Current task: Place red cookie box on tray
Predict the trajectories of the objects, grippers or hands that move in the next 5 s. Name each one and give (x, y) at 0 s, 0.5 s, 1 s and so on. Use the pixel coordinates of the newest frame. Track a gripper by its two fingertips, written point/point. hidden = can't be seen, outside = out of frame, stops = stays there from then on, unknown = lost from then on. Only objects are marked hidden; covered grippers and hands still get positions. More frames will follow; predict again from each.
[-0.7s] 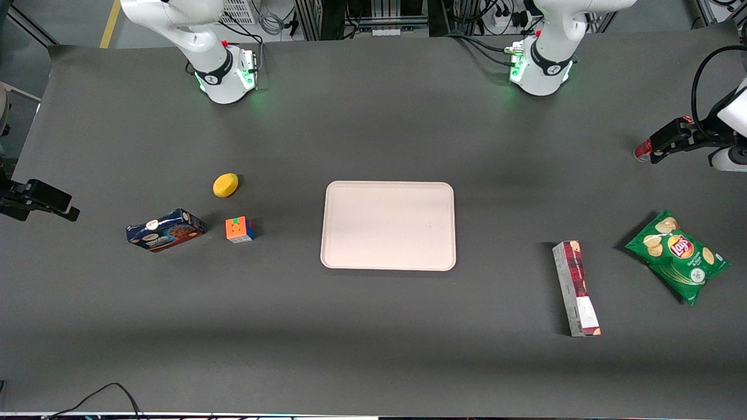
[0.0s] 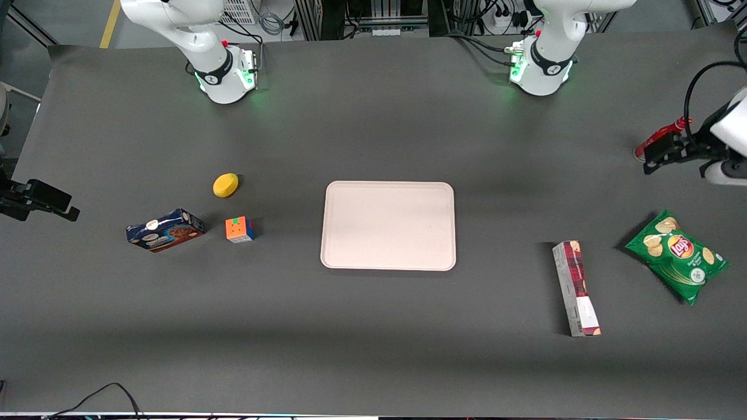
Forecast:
red cookie box: (577, 288) (577, 288) (577, 288) (577, 288) (576, 288) (576, 287) (569, 278) (501, 240) (442, 206) (437, 204) (437, 212)
gripper: (645, 170)/(697, 173) (605, 242)/(648, 245) (576, 274)/(612, 275) (561, 285)/(595, 285) (562, 287)/(582, 288) (572, 288)/(577, 289) (576, 280)/(578, 280) (497, 235)/(499, 235) (435, 199)/(437, 199) (433, 201)/(435, 201) (435, 210)/(436, 211)

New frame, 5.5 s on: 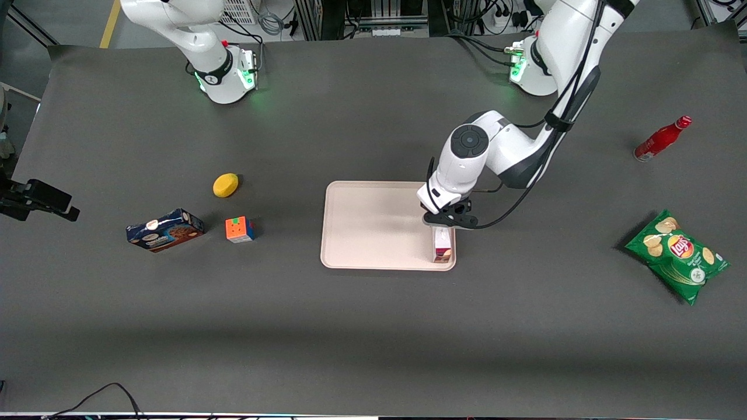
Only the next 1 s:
gripper: (439, 217)/(441, 217) (433, 226)/(453, 227) (497, 240)/(538, 242)

